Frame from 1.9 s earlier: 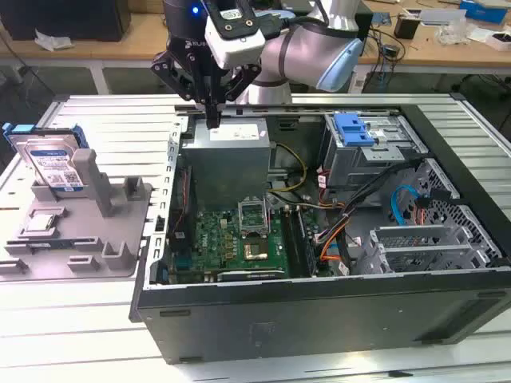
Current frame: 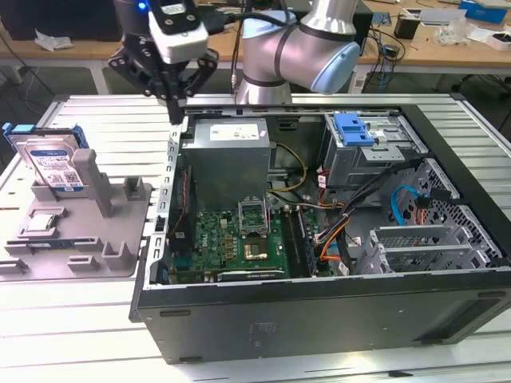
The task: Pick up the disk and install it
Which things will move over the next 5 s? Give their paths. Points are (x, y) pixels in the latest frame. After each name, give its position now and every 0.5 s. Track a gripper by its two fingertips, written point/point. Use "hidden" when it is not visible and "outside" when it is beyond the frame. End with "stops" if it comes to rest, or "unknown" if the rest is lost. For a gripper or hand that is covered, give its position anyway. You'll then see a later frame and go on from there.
gripper: (181, 122)/(180, 122) (159, 117)/(159, 117) (143, 114)/(142, 114) (127, 110)/(127, 110) (113, 107)/(112, 107) (92, 104)/(91, 104) (73, 102)/(73, 102) (43, 99)/(42, 99) (21, 97)/(20, 97) stops

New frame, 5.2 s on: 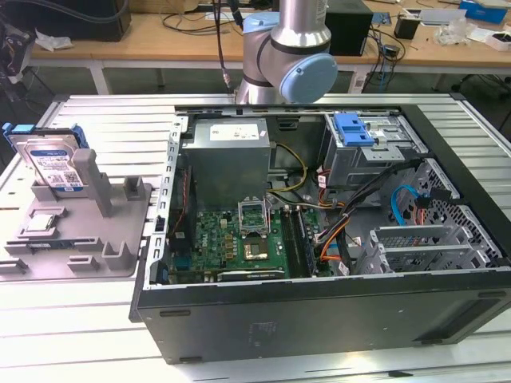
gripper: (21, 97)/(20, 97) (21, 98)/(21, 98) (20, 98)/(20, 98) (19, 97)/(19, 98) (19, 98)/(18, 98) (18, 98)/(17, 98) (18, 98)/(17, 98) (17, 98)/(17, 98) (23, 96)/(9, 101) (27, 92)/(2, 103) (26, 92)/(2, 104)

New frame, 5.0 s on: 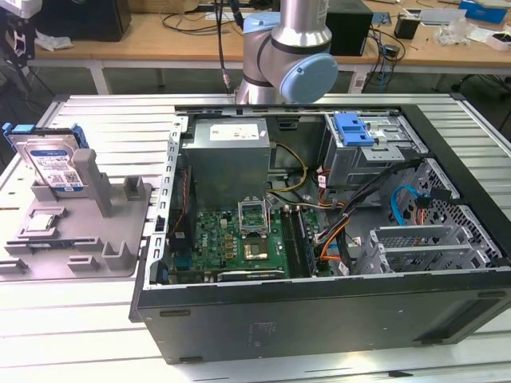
gripper: (26, 92)/(2, 104) (23, 93)/(3, 106) (23, 93)/(3, 106) (23, 93)/(6, 106) (22, 94)/(7, 108) (20, 95)/(9, 108) (20, 95)/(9, 109) (20, 96)/(9, 110) (20, 98)/(9, 112) (21, 102)/(9, 116) (22, 104)/(10, 118)

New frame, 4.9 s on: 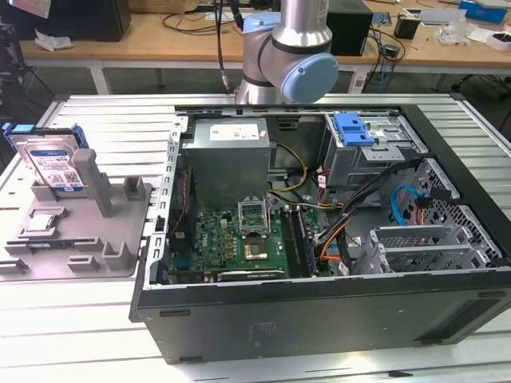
gripper: (22, 104)/(10, 118) (24, 107)/(12, 122) (27, 114)/(16, 128) (29, 117)/(18, 131) (30, 119)/(19, 134) (31, 122)/(20, 136) (33, 126)/(23, 141) (35, 130)/(24, 145) (37, 134)/(26, 149) (38, 136)/(28, 151) (39, 138)/(29, 153)

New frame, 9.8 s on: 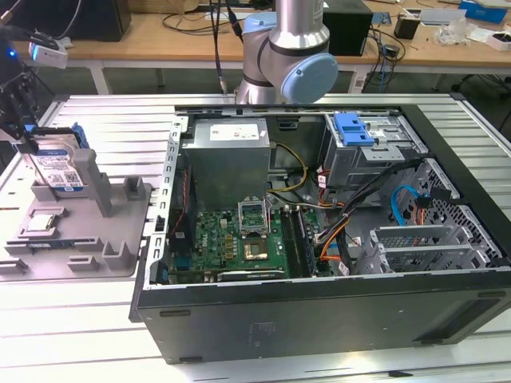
hard disk in blue caddy: (56, 162) (56, 162) (56, 162) (56, 161) (55, 158) (52, 151) (48, 143) (43, 129) (38, 115) (32, 102) (27, 89)
gripper: (37, 142)/(31, 152) (37, 142)/(31, 152) (37, 142)/(31, 152) (37, 142)/(31, 152) (35, 138)/(29, 148) (29, 127)/(22, 138) (26, 121)/(19, 131) (19, 108)/(12, 118) (11, 92)/(3, 101) (3, 73)/outside outside

